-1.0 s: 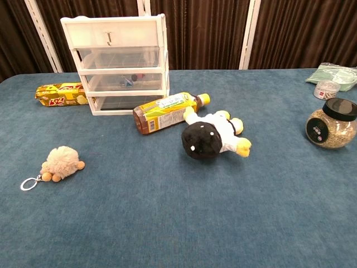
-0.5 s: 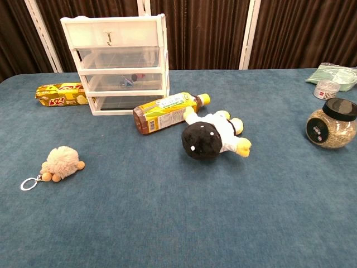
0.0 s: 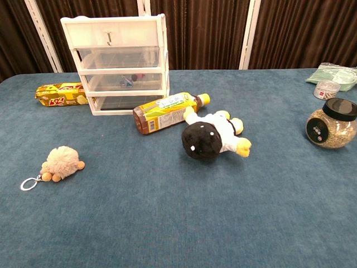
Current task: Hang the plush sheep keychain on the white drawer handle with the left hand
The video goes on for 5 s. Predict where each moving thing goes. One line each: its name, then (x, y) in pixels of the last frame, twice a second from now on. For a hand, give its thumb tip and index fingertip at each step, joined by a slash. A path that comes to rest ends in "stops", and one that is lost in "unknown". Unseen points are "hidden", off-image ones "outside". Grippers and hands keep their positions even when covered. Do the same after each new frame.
plush sheep keychain: (59, 165) (59, 165) (59, 165) (59, 165) (59, 165) (59, 165) (58, 165) (58, 165) (59, 152) (80, 114) (99, 86)
left robot hand: outside outside outside (1, 179)/(3, 166) (11, 189)/(12, 177) (24, 192)/(23, 184) (28, 190)/(25, 186) (28, 183)/(26, 180) (35, 147)/(34, 144) (56, 96)/(56, 92) (77, 65)/(77, 61)

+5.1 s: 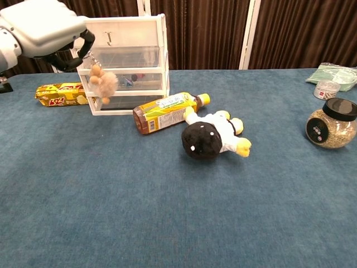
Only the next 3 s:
plush sheep keychain: (102, 82) (113, 72) (118, 71) (120, 71) (116, 74) (117, 81) (117, 81)
left robot hand: (81, 60)/(80, 56) (102, 51)/(101, 48) (109, 51)/(109, 47) (109, 50)/(108, 46) (104, 55)/(106, 45) (90, 60)/(106, 18) (54, 74)/(66, 9)

